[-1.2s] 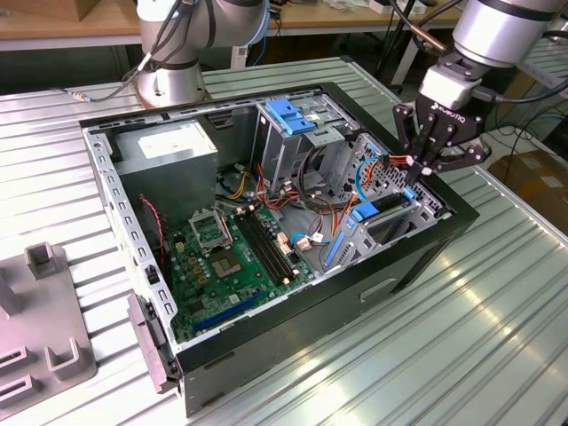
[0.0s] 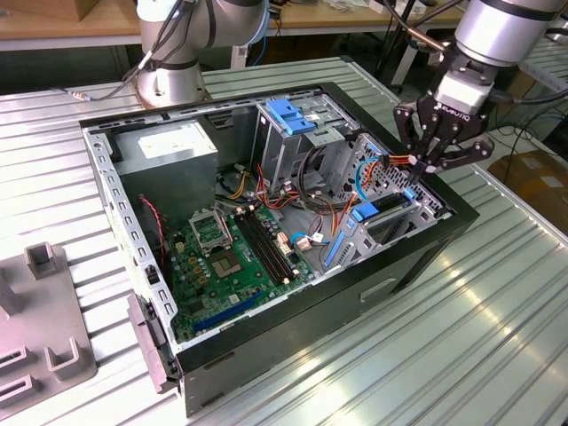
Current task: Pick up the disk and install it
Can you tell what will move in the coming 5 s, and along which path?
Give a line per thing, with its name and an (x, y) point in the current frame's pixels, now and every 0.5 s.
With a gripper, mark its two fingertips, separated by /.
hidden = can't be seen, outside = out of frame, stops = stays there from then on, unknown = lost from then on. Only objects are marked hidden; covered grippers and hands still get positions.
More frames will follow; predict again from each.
gripper: (416, 175)/(416, 175) (417, 174)/(417, 174) (417, 173)/(417, 174) (417, 173)/(418, 173) (418, 172)/(418, 172) (418, 171)/(419, 171) (419, 171)/(419, 171) (419, 170)/(419, 170) (421, 168)/(421, 168) stops

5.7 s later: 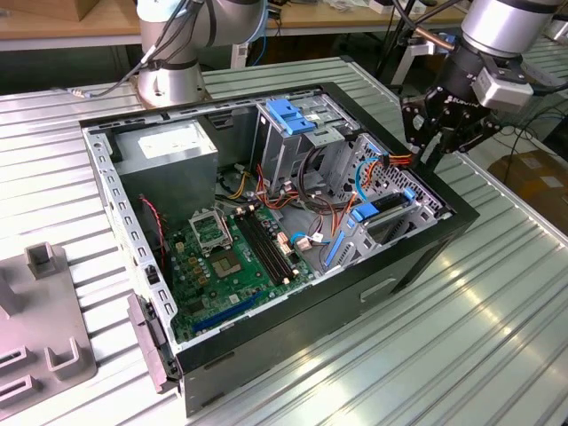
gripper: (417, 161)/(426, 163) (412, 157)/(429, 160) (410, 154)/(427, 157) (408, 152)/(425, 154) (407, 151)/(424, 154) (407, 151)/(423, 153) (410, 152)/(421, 153) stops

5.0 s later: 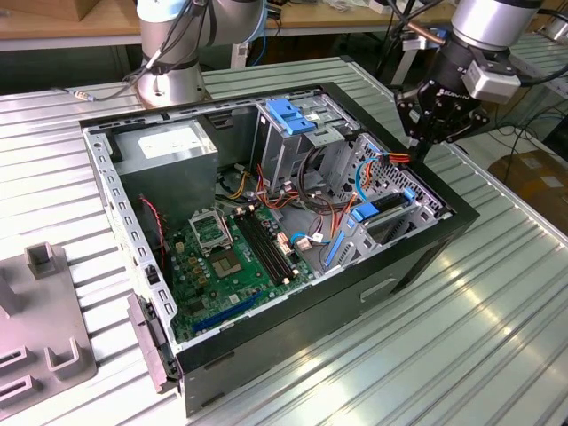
black SATA power connector with coloured wires: (414, 159) (414, 158) (412, 158) (405, 160) (398, 162) stops
gripper: (413, 153)/(418, 154) (415, 151)/(419, 152) (413, 152)/(417, 153) (403, 155)/(408, 156) (396, 158)/(400, 159) (392, 159)/(396, 160) (391, 159)/(396, 160) (394, 159)/(398, 160) stops

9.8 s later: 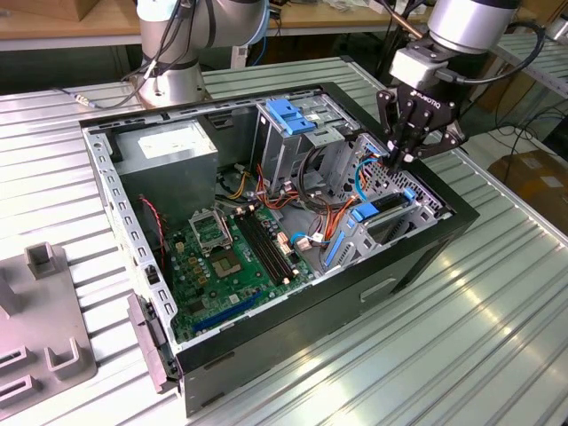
black SATA power connector with coloured wires: (392, 168) (392, 168) (392, 169) (394, 173) (395, 177) (396, 181) (395, 184) (394, 186) (393, 189) stops
gripper: (395, 163)/(399, 166) (395, 164)/(398, 166) (394, 164)/(397, 167) (395, 167)/(399, 170) (401, 175)/(405, 178) (401, 176)/(404, 179) (397, 180)/(401, 183) (397, 182)/(400, 185) (398, 185)/(401, 188) stops

